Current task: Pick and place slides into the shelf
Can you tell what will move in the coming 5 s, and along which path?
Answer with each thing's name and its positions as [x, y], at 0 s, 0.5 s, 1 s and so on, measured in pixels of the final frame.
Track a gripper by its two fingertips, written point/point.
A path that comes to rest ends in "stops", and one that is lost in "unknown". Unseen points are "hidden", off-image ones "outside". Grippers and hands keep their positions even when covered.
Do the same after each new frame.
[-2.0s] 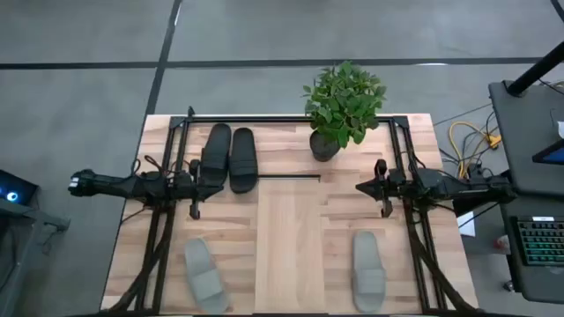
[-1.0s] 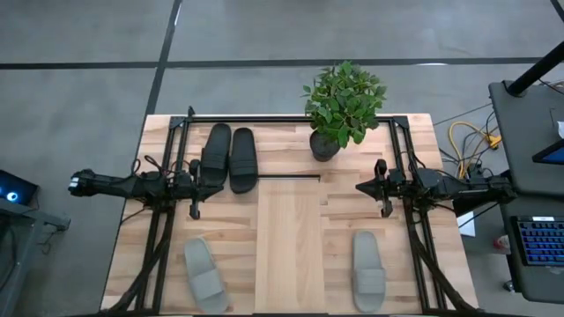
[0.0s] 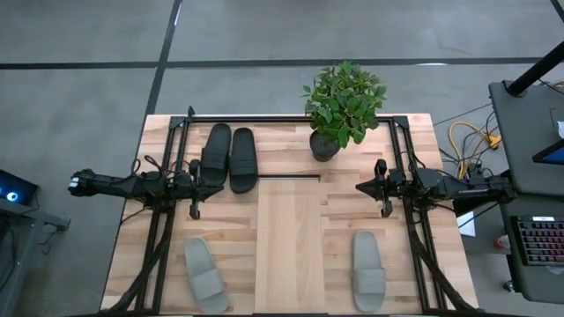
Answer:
robot's left gripper: [225, 189]/[225, 189] [225, 189]/[225, 189] [225, 189]/[225, 189] [225, 189]/[225, 189] [225, 190]/[225, 190] [225, 190]/[225, 190] [224, 184]/[224, 184] [215, 167]/[215, 167] [214, 147]/[214, 147] [204, 120]/[204, 120] [223, 122]/[223, 122]
robot's right gripper: [356, 187]/[356, 187] [356, 187]/[356, 187] [356, 187]/[356, 187] [356, 185]/[356, 185] [356, 185]/[356, 185] [356, 185]/[356, 185] [356, 183]/[356, 183] [367, 167]/[367, 167] [374, 147]/[374, 147] [379, 130]/[379, 130] [386, 119]/[386, 119]

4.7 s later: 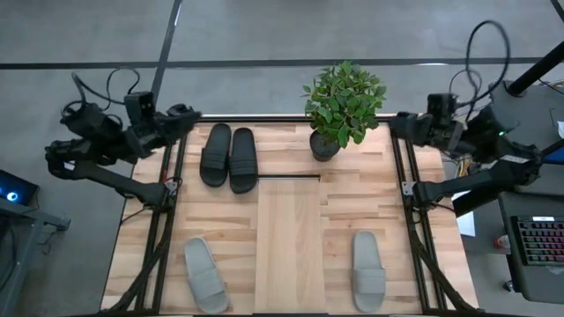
robot's left gripper: [218, 121]/[218, 121] [229, 130]/[229, 130] [228, 138]/[228, 138] [245, 173]/[245, 173] [239, 194]/[239, 194] [247, 207]/[247, 207] [255, 212]/[255, 212] [261, 216]/[261, 216] [268, 224]/[268, 224] stops
robot's right gripper: [384, 120]/[384, 120] [380, 125]/[380, 125] [380, 125]/[380, 124] [365, 135]/[365, 135] [349, 160]/[349, 160] [348, 183]/[348, 183] [354, 201]/[354, 201] [360, 207]/[360, 207] [367, 234]/[367, 234] [369, 249]/[370, 246] [375, 259]/[377, 251]

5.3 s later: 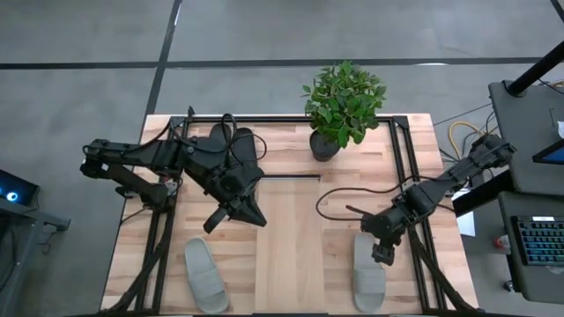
gray slide sandal: [369, 271] [369, 271] [369, 271] [369, 271] [370, 272] [368, 275] [367, 278] [367, 280] [368, 279] [370, 263] [365, 247]
robot's right gripper: [377, 262]/[379, 254] [373, 267]/[375, 259] [372, 272]/[374, 265] [372, 275]/[374, 269] [370, 275]/[372, 269] [370, 305]/[371, 298] [368, 306]/[369, 302] [368, 303]/[368, 303] [368, 302]/[368, 302] [371, 284]/[371, 284] [361, 260]/[361, 260]

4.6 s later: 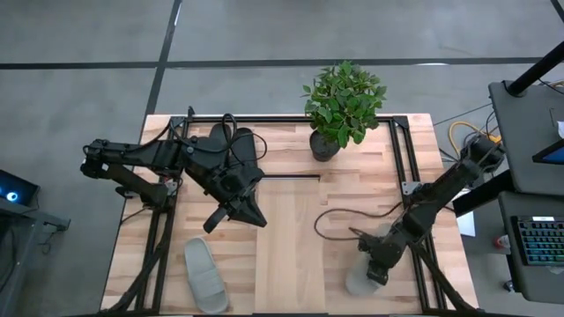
gray slide sandal: [370, 260] [363, 244] [357, 227] [350, 211] [342, 197] [331, 194] [325, 186] [318, 178] [314, 175] stops
robot's left gripper: [266, 225]/[266, 225] [270, 227]/[270, 227] [279, 220]/[279, 220] [284, 211]/[284, 211] [275, 193]/[275, 193] [260, 171]/[260, 171] [255, 182]/[255, 182] [258, 177]/[257, 185] [262, 167]/[264, 177] [274, 170]/[277, 179] [279, 173]/[282, 182]
robot's right gripper: [369, 279]/[369, 278] [360, 257]/[360, 257] [351, 243]/[351, 243] [342, 218]/[342, 218] [335, 199]/[335, 199] [314, 201]/[314, 201] [306, 190]/[306, 190] [302, 182]/[302, 182] [296, 183]/[296, 183] [295, 179]/[295, 179] [295, 178]/[295, 178]

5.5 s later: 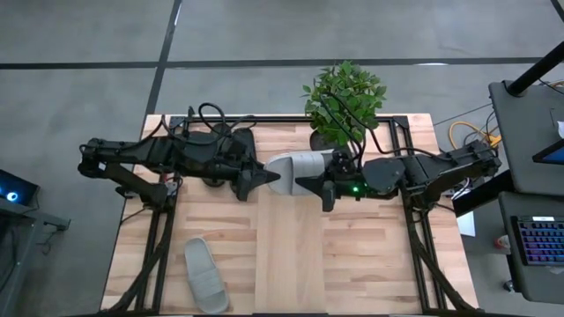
gray slide sandal: [310, 173] [305, 176] [300, 180] [292, 186] [289, 191] [288, 197] [288, 210] [288, 219] [286, 222] stops
robot's left gripper: [280, 175]/[280, 177] [278, 175]/[278, 176] [266, 176]/[266, 177] [257, 181]/[258, 181] [257, 184]/[258, 184] [255, 199]/[255, 198] [256, 212]/[256, 212] [258, 219]/[258, 219] [255, 220]/[255, 220] stops
robot's right gripper: [295, 177]/[295, 177] [297, 177]/[297, 176] [301, 177]/[305, 173] [324, 164]/[327, 159] [328, 157]/[333, 151] [329, 152]/[333, 146] stops

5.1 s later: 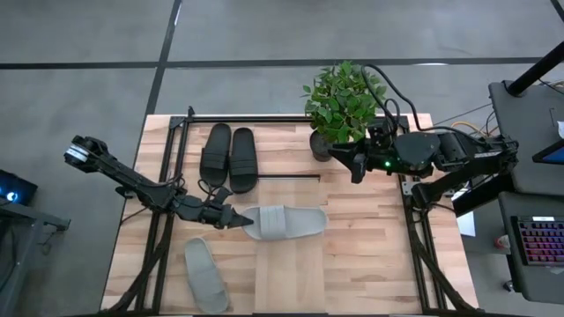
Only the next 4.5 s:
robot's left gripper: [253, 223]/[253, 223] [253, 223]/[253, 223] [251, 224]/[251, 224] [250, 224]/[251, 224] [250, 223]/[252, 223] [249, 226]/[252, 225] [246, 227]/[248, 227] [233, 237]/[235, 238] [224, 252]/[226, 254] [210, 267]/[213, 272]

